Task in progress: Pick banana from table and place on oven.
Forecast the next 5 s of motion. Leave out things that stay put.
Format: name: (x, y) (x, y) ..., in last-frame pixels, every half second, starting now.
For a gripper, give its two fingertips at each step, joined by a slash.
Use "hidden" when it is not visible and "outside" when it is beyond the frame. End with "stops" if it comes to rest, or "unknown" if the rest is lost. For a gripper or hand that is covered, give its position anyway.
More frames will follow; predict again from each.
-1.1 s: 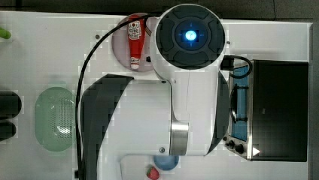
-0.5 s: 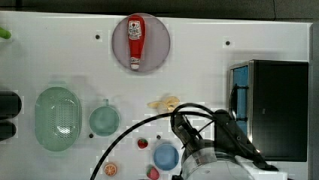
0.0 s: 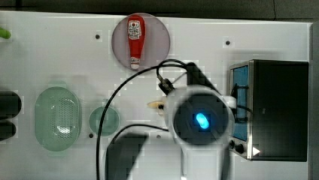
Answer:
peeled toy banana: (166, 105) (166, 105) (166, 105) (166, 109) (166, 108) (166, 109) (166, 111) (185, 103) (238, 117) (275, 128) (289, 131)
gripper: (188, 115)/(168, 92) (175, 119)/(160, 103) (178, 108)/(164, 91) (176, 117)/(165, 104) (173, 110)/(167, 103) (171, 112)/(165, 105) (179, 114)/(170, 103) (200, 102)/(190, 90) (260, 109)/(251, 99) (313, 138)/(299, 125) outside/(295, 108)

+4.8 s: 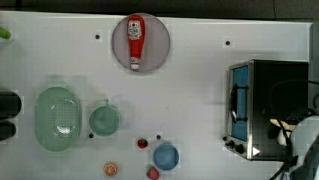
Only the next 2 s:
peeled toy banana: (289, 131) hidden hidden (298, 133) (298, 133)
gripper: outside/(300, 119) (297, 112)/(271, 97) (253, 120)/(225, 98) (181, 127)/(149, 98) (178, 132)/(150, 102)

